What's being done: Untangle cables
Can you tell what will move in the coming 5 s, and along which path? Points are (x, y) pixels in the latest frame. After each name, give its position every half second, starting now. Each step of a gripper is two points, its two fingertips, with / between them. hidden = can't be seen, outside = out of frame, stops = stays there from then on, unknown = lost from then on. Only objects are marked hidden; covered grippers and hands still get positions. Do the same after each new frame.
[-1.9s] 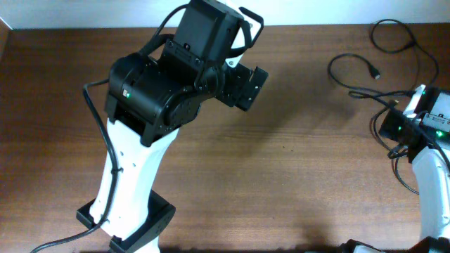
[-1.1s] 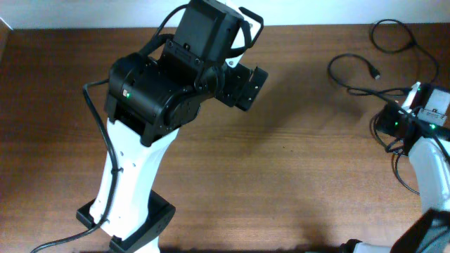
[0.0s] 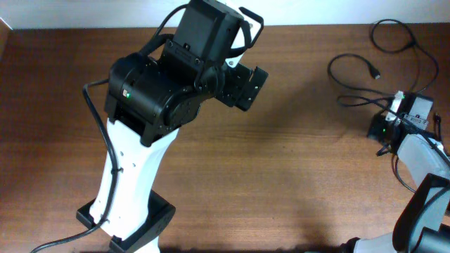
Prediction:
black looped cable: (411, 150) (410, 150) (407, 150) (395, 152) stops
robot's right gripper: (374, 125)/(392, 129) (371, 129)/(382, 129) (371, 134)/(372, 134) (335, 126)/(348, 125) (336, 117)/(370, 116) (362, 98)/(404, 98) (362, 99)/(404, 99) (360, 100)/(402, 100) (370, 97)/(417, 102) (349, 143)/(388, 149) (340, 150)/(377, 155)

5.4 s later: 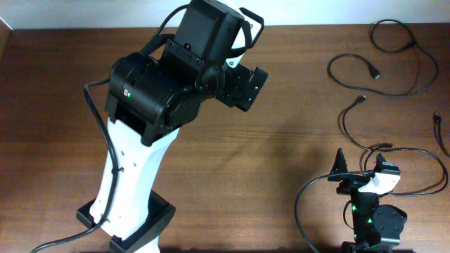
robot's left gripper: (213, 53)/(257, 79) (210, 47)/(254, 72) (127, 58)/(186, 76) (113, 119)/(158, 118) (116, 145)/(152, 137) (116, 148)/(155, 146) (122, 155)/(160, 154) stops

